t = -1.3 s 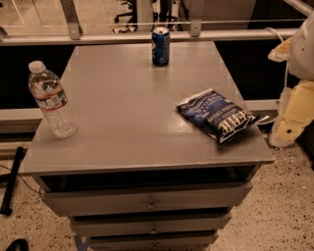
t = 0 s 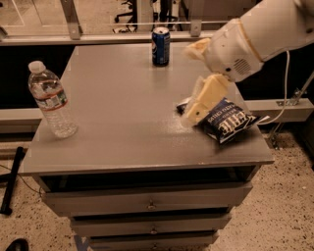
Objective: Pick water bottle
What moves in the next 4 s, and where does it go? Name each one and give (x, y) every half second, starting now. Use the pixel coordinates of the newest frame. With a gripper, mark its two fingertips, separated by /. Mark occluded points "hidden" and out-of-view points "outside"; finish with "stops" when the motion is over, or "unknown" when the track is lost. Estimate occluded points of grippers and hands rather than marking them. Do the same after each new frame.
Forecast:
robot gripper: (185, 51)/(186, 123) (183, 50)/(183, 122) (175, 52)/(173, 125) (135, 69)/(131, 135) (103, 80)/(94, 140) (78, 80)/(67, 142) (66, 84)/(54, 136) (59, 89)/(49, 127) (61, 91)/(50, 117)

